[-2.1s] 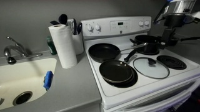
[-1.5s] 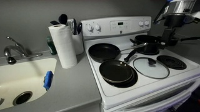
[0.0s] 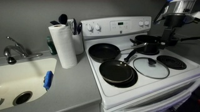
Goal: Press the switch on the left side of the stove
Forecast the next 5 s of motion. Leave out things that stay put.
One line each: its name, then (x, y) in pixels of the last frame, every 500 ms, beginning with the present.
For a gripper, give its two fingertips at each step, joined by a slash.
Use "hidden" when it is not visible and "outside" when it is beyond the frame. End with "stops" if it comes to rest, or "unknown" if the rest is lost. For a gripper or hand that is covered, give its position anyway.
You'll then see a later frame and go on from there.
gripper: (165, 46)/(162, 49) (162, 45)/(158, 48) (149, 43)/(147, 45) (137, 40)/(135, 43) (127, 36)/(127, 40) (124, 35)/(124, 39) (118, 33)/(117, 37) (108, 31)/(107, 36) (102, 29)/(101, 34) (95, 24)/(95, 29) (93, 23)/(92, 28)

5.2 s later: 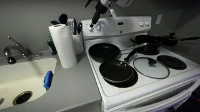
gripper: (92, 22)/(91, 27) (91, 23)/(89, 28) (88, 21)/(85, 25) (88, 23)/(85, 26) (87, 25)/(83, 27) (86, 25)/(82, 27) (86, 24)/(82, 25) (87, 23)/(82, 24) (87, 23)/(82, 24) stops

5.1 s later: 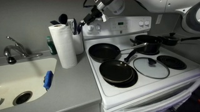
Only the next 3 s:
gripper: (87, 24)/(83, 25) (86, 27)/(82, 28) (86, 27)/(81, 28) (85, 27)/(80, 28) (86, 25)/(81, 27) (92, 26)/(88, 30) (98, 25)/(93, 29)

